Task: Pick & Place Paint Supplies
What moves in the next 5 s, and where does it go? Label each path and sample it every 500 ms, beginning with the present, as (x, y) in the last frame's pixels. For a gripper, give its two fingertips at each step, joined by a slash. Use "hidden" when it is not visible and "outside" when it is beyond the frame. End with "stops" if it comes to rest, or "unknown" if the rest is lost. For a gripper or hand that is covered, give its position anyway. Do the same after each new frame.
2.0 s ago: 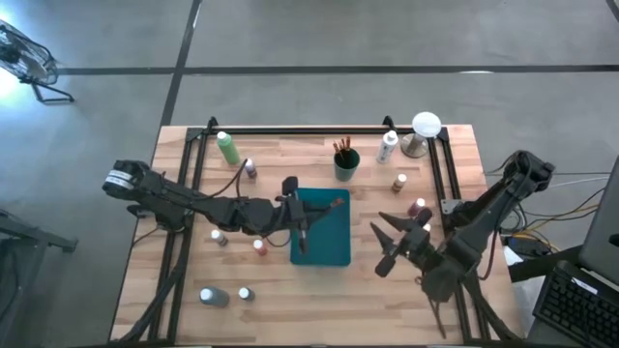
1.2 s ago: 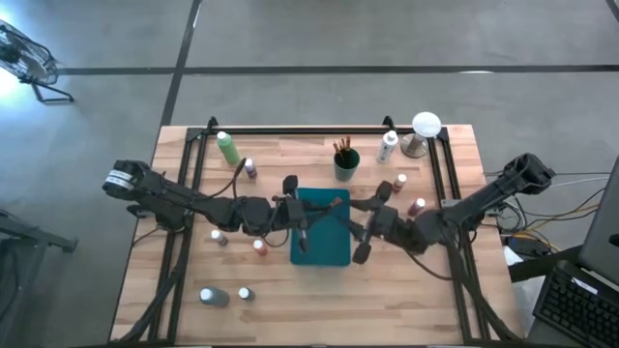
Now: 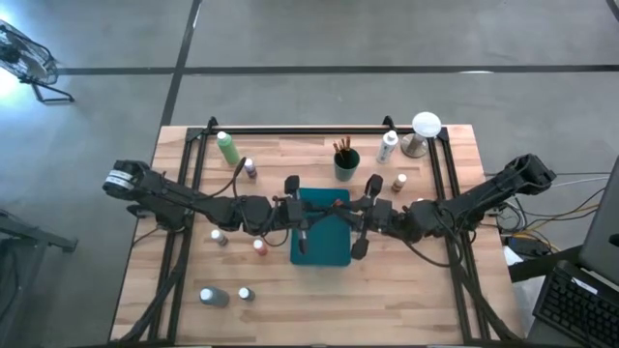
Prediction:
paintbrush: (333, 208) (348, 191) (352, 158) (351, 151) stops
robot's left gripper: (333, 209)/(334, 211) (311, 188)/(315, 204) (303, 188)/(307, 204) (303, 186)/(308, 203) (303, 186)/(308, 203) (303, 186)/(308, 203) (303, 186)/(308, 203) (292, 183)/(297, 200) (260, 162)/(265, 179) (254, 161)/(260, 178) (225, 134)/(239, 143)
robot's right gripper: (329, 204)/(329, 204) (346, 187)/(346, 186) (351, 148)/(352, 147) (348, 143)/(348, 143) (341, 144)/(341, 144) (340, 150)/(340, 149) (338, 153)/(343, 148) (356, 151)/(359, 146) (387, 160)/(388, 159) (388, 164)/(388, 162) (384, 170)/(385, 166)

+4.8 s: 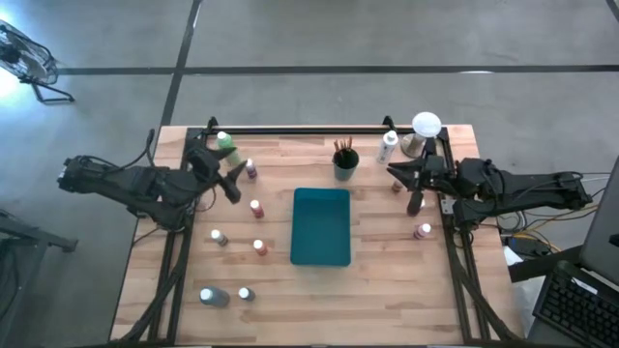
robot's left gripper: (236, 147)/(247, 159) (218, 131)/(231, 138) (223, 128)/(235, 134) (213, 128)/(224, 136) (213, 131)/(223, 139) (216, 135)/(227, 142) stops
robot's right gripper: (386, 169)/(387, 166) (379, 165)/(381, 160) (374, 162)/(376, 158) (377, 160)/(380, 155) stops

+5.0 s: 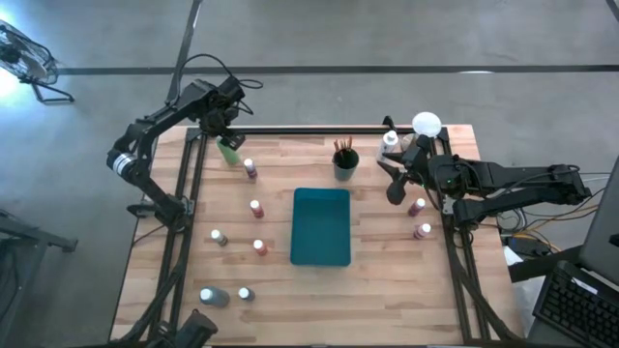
large green paint bottle: (227, 148) (227, 147) (227, 146) (237, 151) (265, 164) (293, 178) (301, 188) (304, 190) stops
robot's left gripper: (216, 137)/(225, 144) (217, 136)/(225, 142) (219, 136)/(224, 141) (222, 128)/(227, 133) (248, 128)/(252, 133) (282, 157)/(284, 164) (294, 176)/(295, 183) (300, 176)/(301, 184) (304, 180)/(304, 188) (305, 184)/(305, 192) (305, 175)/(306, 190)

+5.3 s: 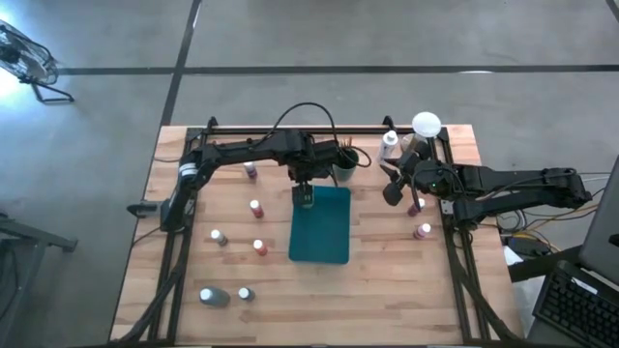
robot's left gripper: (302, 173)/(303, 190) (298, 167)/(299, 184) (291, 143)/(295, 161) (269, 132)/(273, 151) (265, 132)/(269, 151) stops
robot's right gripper: (380, 166)/(383, 161) (379, 167)/(384, 160) (382, 148)/(387, 142) (387, 139)/(393, 132) (388, 135)/(396, 127) (389, 142)/(395, 136) (389, 141)/(394, 136) (386, 139)/(393, 133) (387, 138)/(392, 134) (392, 134)/(396, 130) (399, 141)/(403, 136)

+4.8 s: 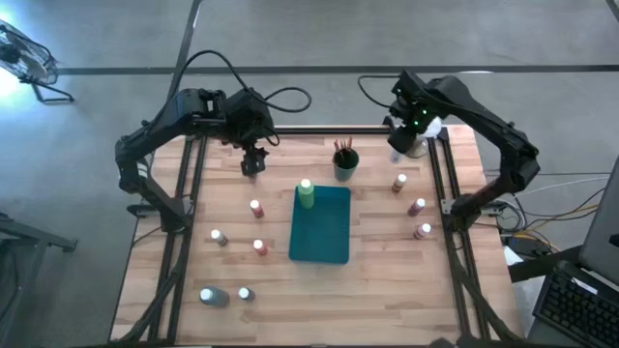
large white paint bottle: (400, 146) (392, 156) (380, 175) (366, 196) (348, 197) (328, 192) (325, 193) stops
robot's left gripper: (262, 134)/(266, 152) (259, 134)/(264, 153) (258, 135)/(263, 153) (258, 134)/(263, 153) (258, 133)/(262, 152) (259, 132)/(262, 151) (258, 130)/(261, 149) (258, 130)/(261, 149) (257, 130)/(260, 149) (257, 130)/(260, 150) (244, 157)/(247, 176)
robot's right gripper: (401, 140)/(405, 135) (398, 150)/(401, 144) (392, 184)/(394, 177) (379, 197)/(380, 190) (346, 200)/(346, 193) (330, 190)/(330, 183) (330, 187)/(330, 181) (328, 187)/(329, 181) (327, 190)/(327, 184) (326, 191)/(328, 177) (341, 183)/(342, 172)

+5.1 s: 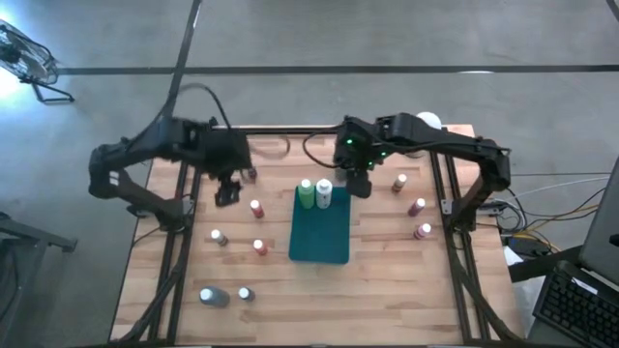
robot's left gripper: (239, 170)/(242, 189) (213, 231)/(215, 250) (199, 268)/(201, 288) (204, 286)/(206, 306) (205, 284)/(207, 304) (207, 283)/(209, 300) (208, 287)/(209, 297) stops
robot's right gripper: (345, 178)/(347, 168) (354, 170)/(355, 162) (351, 166)/(352, 160) (350, 165)/(352, 160) (348, 166)/(350, 158) (348, 166)/(350, 158) (348, 164)/(349, 159) (347, 163)/(348, 160) stops

